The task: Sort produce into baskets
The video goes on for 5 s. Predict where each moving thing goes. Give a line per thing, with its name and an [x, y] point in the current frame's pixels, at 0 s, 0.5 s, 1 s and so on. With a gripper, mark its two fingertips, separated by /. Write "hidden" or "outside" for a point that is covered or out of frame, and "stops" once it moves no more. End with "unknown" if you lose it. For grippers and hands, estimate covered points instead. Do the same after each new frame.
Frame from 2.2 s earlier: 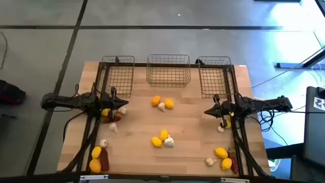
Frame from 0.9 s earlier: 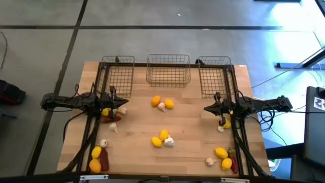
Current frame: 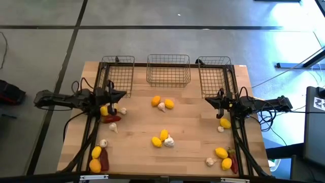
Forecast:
orange-yellow lemon: [155, 101] [155, 101] [155, 101] [155, 101] [155, 101] hidden hidden hidden hidden [141, 81] hidden
robot's left gripper: [127, 92]/[127, 93] [139, 88]/[139, 88] [151, 79]/[152, 84] [159, 83]/[163, 91] [163, 94]/[167, 100] [155, 96]/[160, 102] [154, 97]/[159, 102] [154, 99]/[157, 104] [153, 96]/[157, 102] [137, 80]/[142, 86] [121, 74]/[127, 78]
robot's right gripper: [205, 99]/[205, 99] [208, 95]/[208, 95] [209, 93]/[209, 93] [209, 99]/[209, 93] [209, 98]/[210, 92] [209, 98]/[209, 91] [209, 97]/[209, 91] [208, 97]/[209, 91] [209, 95]/[210, 89] [211, 90]/[212, 85] [212, 87]/[214, 83]

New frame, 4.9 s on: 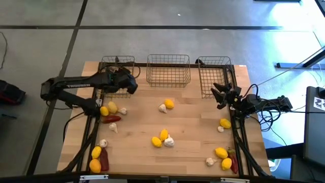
robot's left gripper: [123, 74]/[129, 79] [117, 73]/[123, 75] [116, 73]/[122, 76] [113, 75]/[120, 79] [113, 74]/[120, 79] [125, 72]/[132, 76] [149, 79]/[153, 86] [164, 91]/[165, 99] [171, 95]/[172, 104] [172, 99]/[172, 107] [171, 101]/[170, 108]

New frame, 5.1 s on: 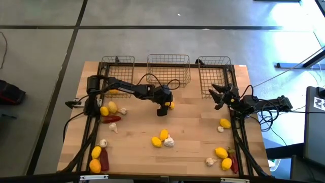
yellow lemon: [170, 104] [170, 104] [163, 98] [157, 92] [152, 88] hidden hidden hidden hidden hidden hidden
robot's left gripper: [170, 101]/[170, 108] [169, 102]/[169, 107] [169, 101]/[169, 106] [162, 92]/[163, 97] [144, 81]/[146, 86] [121, 70]/[125, 73] [113, 69]/[118, 71] [113, 73]/[117, 75] [112, 73]/[119, 76] [119, 70]/[126, 74] [136, 80]/[139, 87]

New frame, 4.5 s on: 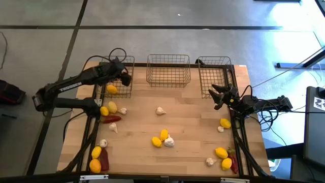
white garlic bulb: [160, 111] [160, 111] [160, 111] [160, 111] [160, 111] [160, 111] [161, 110] [165, 106] [172, 102] [180, 98] [182, 99]
robot's left gripper: [121, 70]/[127, 74] [137, 81]/[140, 87] [148, 89]/[151, 96] [160, 99]/[161, 107] [162, 104]/[162, 112] [159, 108]/[159, 115] [159, 109]/[159, 113] [163, 104]/[163, 109] [175, 97]/[176, 103] [181, 97]/[183, 102] [182, 97]/[183, 102]
robot's right gripper: [209, 90]/[212, 85] [209, 90]/[212, 85] [209, 90]/[212, 85] [209, 90]/[212, 85] [208, 90]/[211, 86] [208, 91]/[211, 86] [208, 92]/[211, 87] [207, 98]/[208, 92] [211, 99]/[211, 92] [210, 98]/[210, 91] [200, 98]/[201, 90]

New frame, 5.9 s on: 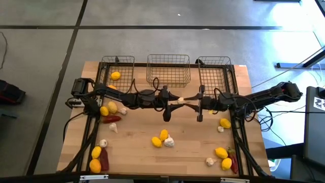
white garlic bulb: [181, 101] [181, 101] [184, 97] [201, 78] [207, 69] hidden hidden hidden hidden hidden hidden
robot's right gripper: [183, 104]/[183, 100] [183, 103]/[183, 102] [187, 98]/[187, 97] [202, 79]/[202, 78] [208, 67]/[209, 66] [210, 66]/[210, 65] [210, 69]/[210, 69] [209, 74]/[210, 73] [208, 74]/[209, 74] [208, 74]/[209, 74] [208, 72]/[211, 71]

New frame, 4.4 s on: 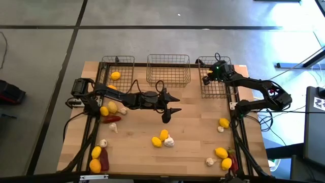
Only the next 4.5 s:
robot's right gripper: [208, 74]/[209, 74] [207, 73]/[210, 72] [210, 70]/[212, 69] [212, 85]/[214, 82] [212, 100]/[214, 98] [212, 112]/[214, 109] [215, 123]/[217, 121] [219, 124]/[221, 121] [218, 126]/[223, 119] [223, 126]/[228, 119]

